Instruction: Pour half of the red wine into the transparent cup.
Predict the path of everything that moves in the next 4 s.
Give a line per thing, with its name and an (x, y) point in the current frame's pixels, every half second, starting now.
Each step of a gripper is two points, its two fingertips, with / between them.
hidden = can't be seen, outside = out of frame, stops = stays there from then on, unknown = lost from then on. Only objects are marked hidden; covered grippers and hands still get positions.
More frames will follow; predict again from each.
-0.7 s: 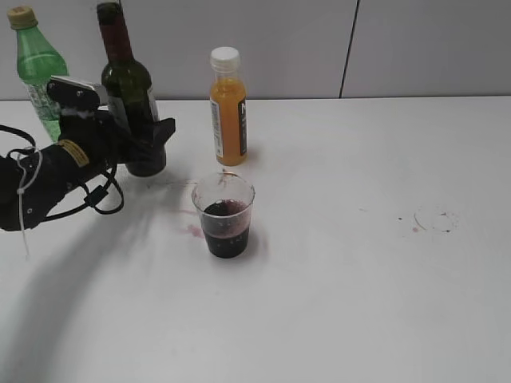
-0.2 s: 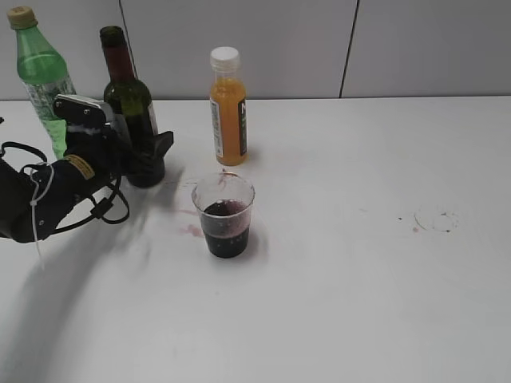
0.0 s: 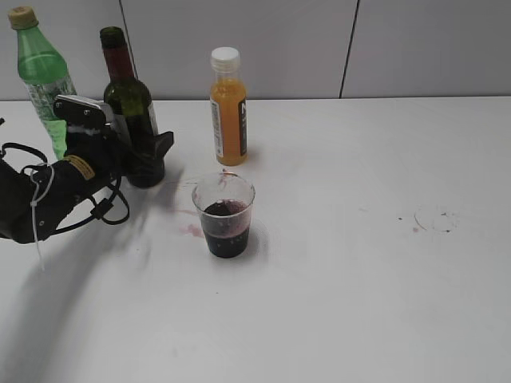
robot's left gripper: (142, 121)/(171, 132) (137, 109)/(173, 123) (115, 111)/(155, 126) (69, 124)/(115, 139) outside/(40, 136) outside outside outside outside

